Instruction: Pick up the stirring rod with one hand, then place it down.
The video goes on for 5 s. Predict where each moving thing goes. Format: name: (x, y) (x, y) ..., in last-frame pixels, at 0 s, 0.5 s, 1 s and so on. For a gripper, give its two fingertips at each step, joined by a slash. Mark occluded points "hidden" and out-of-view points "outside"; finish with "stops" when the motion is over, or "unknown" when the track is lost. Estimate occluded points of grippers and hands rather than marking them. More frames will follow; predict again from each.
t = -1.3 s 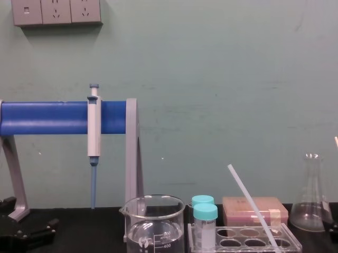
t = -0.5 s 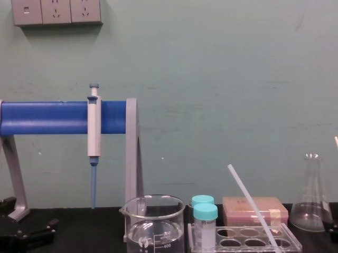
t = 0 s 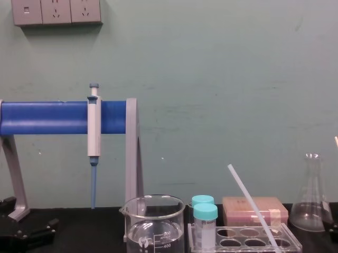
right gripper: (325, 226)/(337, 198) (325, 225)/(337, 198) (325, 225)/(337, 198) (322, 222)/(337, 195) (297, 203)/(332, 178) (274, 196)/(304, 172) (261, 195)/(286, 174) (247, 194)/(269, 175) (236, 193)/(254, 177) (231, 193)/(249, 177) (228, 193)/(244, 178)

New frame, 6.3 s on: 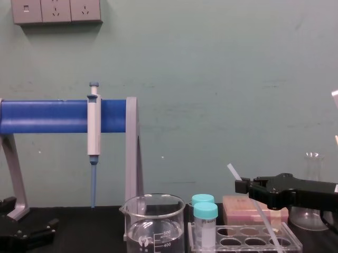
translucent white stirring rod: (262, 219) (262, 207) (261, 178) (268, 157) (276, 166) (276, 169) stops
right gripper: (237, 187)/(241, 183) (237, 173)/(241, 169) (238, 141)/(243, 136) (248, 120)/(255, 113) (259, 127)/(266, 120) (259, 130)/(266, 124) stops

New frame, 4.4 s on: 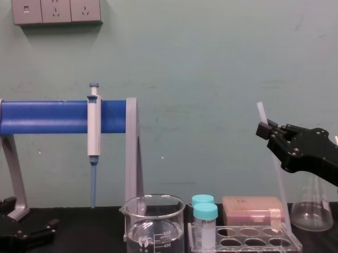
translucent white stirring rod: (276, 169) (276, 169) (276, 169) (271, 169) (266, 177) (265, 190) (266, 203) (266, 208) (262, 217) (260, 220) (260, 220)
right gripper: (259, 130)/(266, 123) (259, 130)/(266, 123) (259, 130)/(266, 123) (255, 130)/(261, 124) (251, 137)/(258, 132) (250, 151)/(257, 146) (250, 164)/(256, 160) (249, 169)/(255, 164) (243, 169)/(256, 163) (238, 171)/(261, 161) (240, 165)/(268, 154)

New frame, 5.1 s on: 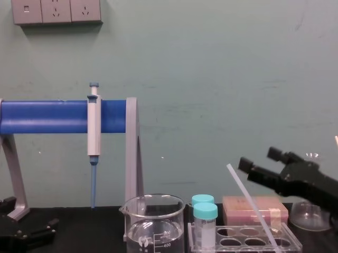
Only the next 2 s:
right gripper: (241, 163)/(270, 153) (274, 176)/(304, 162) (308, 189)/(337, 172) stops

